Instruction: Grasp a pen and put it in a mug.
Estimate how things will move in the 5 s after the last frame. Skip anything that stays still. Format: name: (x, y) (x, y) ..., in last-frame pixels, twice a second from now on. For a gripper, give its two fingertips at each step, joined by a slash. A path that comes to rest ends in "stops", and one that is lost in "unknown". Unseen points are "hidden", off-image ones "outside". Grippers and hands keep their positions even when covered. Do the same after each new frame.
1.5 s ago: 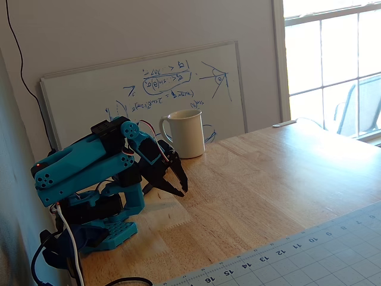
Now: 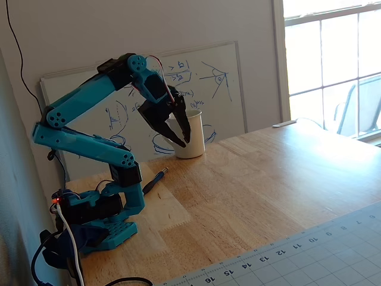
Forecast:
blue and black pen: (152, 184) (152, 184) (152, 184) (152, 184) (152, 184) (152, 184) (155, 177) (159, 168) (181, 114) (180, 70) (180, 80)
black robot gripper: (185, 147)/(188, 142) (173, 149)/(183, 147) (161, 152)/(178, 151) (151, 156)/(174, 157) (152, 167)/(174, 169) (152, 179)/(174, 180) (158, 173)/(173, 173) (165, 162)/(172, 162) (180, 104)/(185, 102) (176, 61)/(182, 60) (176, 68)/(182, 67)

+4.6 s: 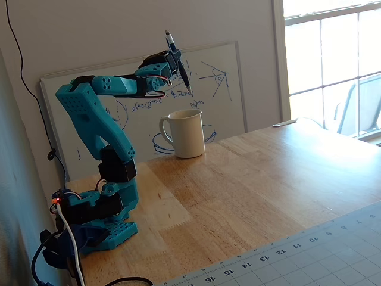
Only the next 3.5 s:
blue and black pen: (179, 62) (180, 85) (181, 108) (182, 123) hidden (182, 123) stops
black robot gripper: (174, 54)/(180, 53) (176, 71)/(183, 71) (179, 89)/(186, 88) (184, 108)/(193, 106) (198, 137)/(200, 133) (189, 176)/(192, 171) (187, 191)/(189, 186) (183, 194)/(186, 190)

